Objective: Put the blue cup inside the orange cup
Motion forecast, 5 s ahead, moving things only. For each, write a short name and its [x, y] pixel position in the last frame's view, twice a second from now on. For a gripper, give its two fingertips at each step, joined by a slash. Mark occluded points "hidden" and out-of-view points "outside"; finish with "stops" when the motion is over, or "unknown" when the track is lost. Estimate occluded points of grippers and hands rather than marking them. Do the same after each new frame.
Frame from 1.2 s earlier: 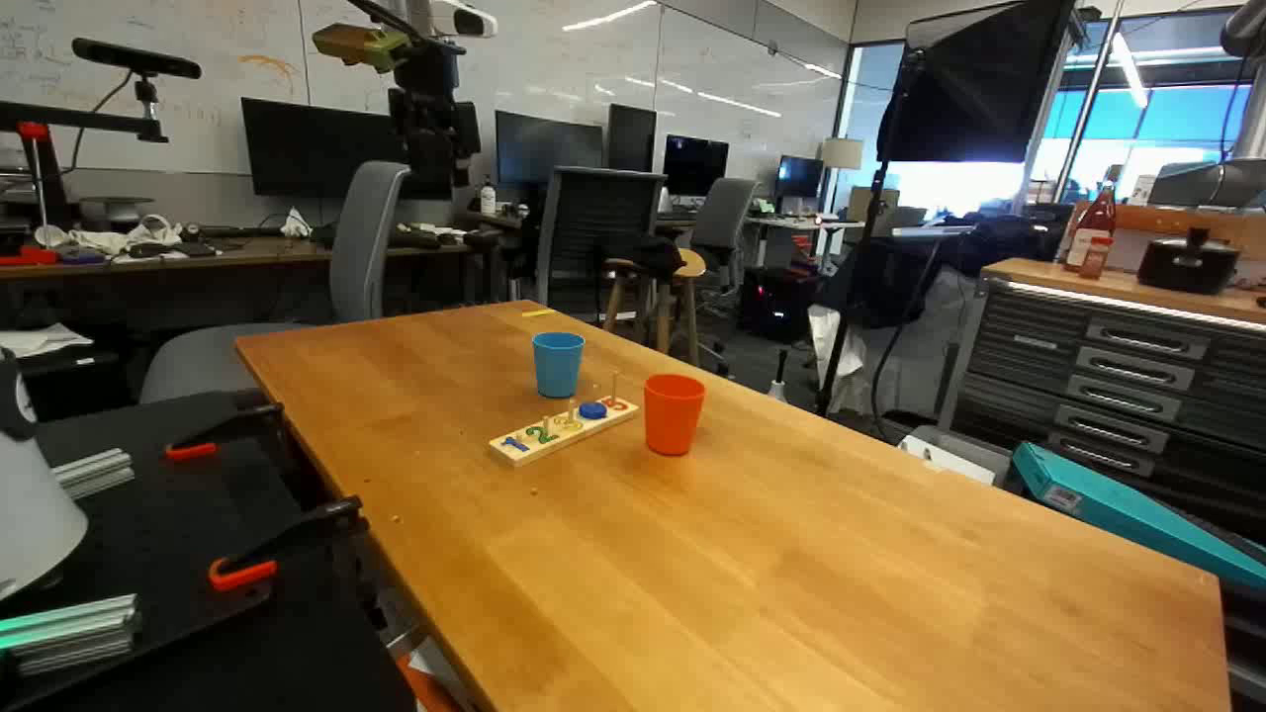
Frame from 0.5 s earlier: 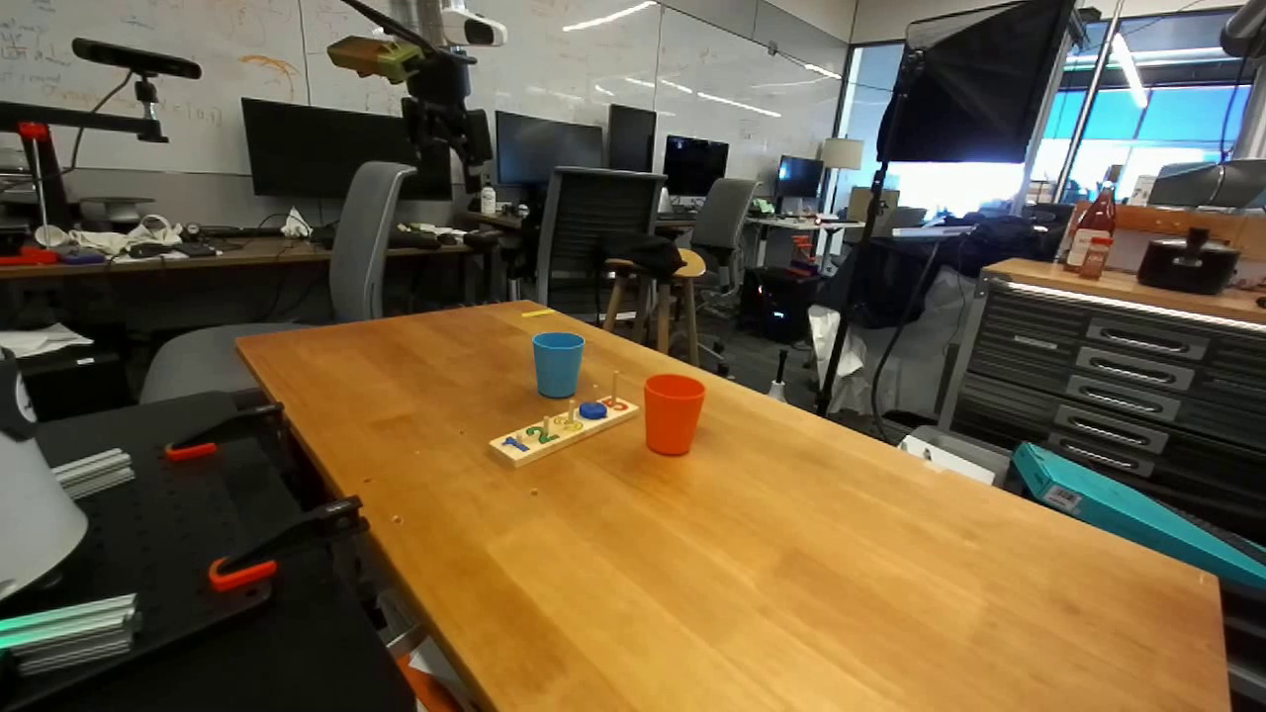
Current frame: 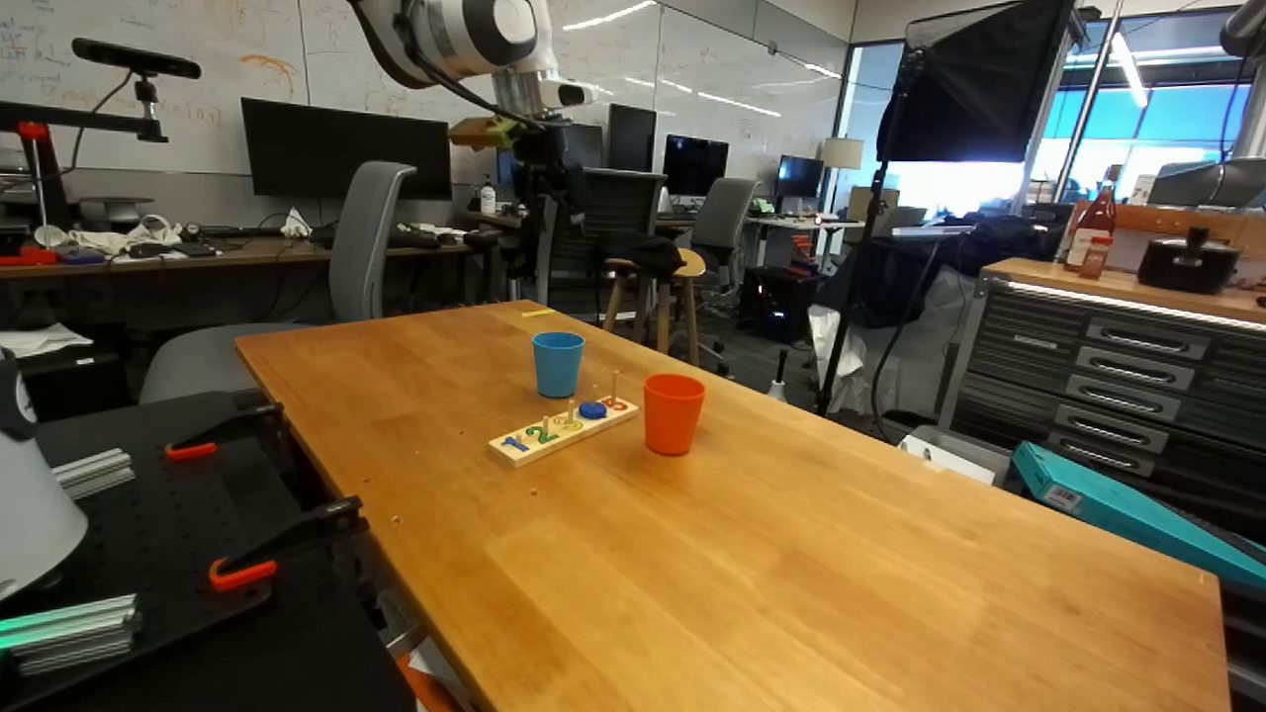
blue cup: [558, 364] [558, 364] [558, 364] [558, 364] [558, 364] [558, 364] [556, 364] [564, 354] [600, 333] [654, 310] [675, 309]
gripper: [576, 238]/[542, 232] [575, 282]/[543, 277] [565, 305]/[534, 300] [550, 330]/[519, 325] [541, 339]/[511, 333] [557, 340]/[530, 334] [548, 358]/[537, 355] [550, 353]/[548, 352] [598, 322]/[597, 321] [657, 297]/[655, 297] [682, 295]/[680, 295]

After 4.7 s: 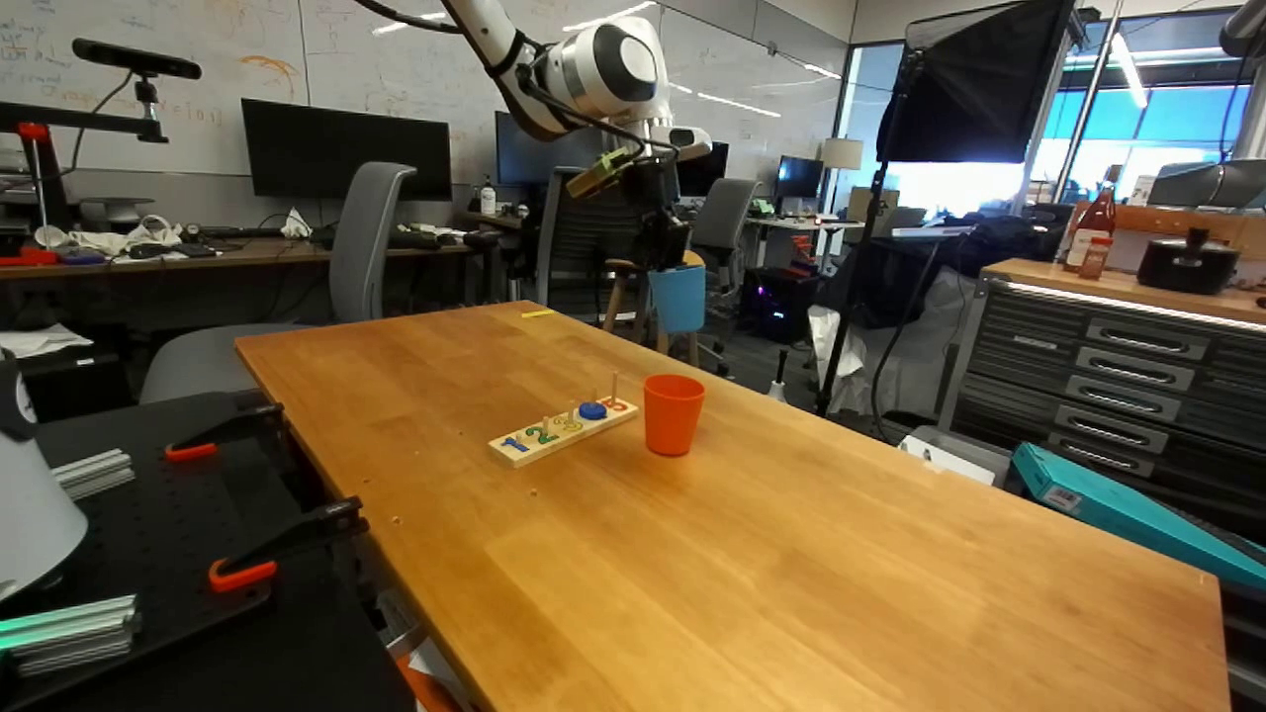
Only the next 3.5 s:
blue cup: [678, 299] [673, 318] [663, 334] [662, 355] [668, 381] [672, 398] stops
gripper: [671, 296]/[669, 296] [677, 308]/[675, 308] [649, 340]/[647, 341] [661, 335]/[659, 335] [667, 341]/[665, 341] [672, 334]/[655, 336] [639, 288]/[614, 277] [644, 255]/[612, 242]

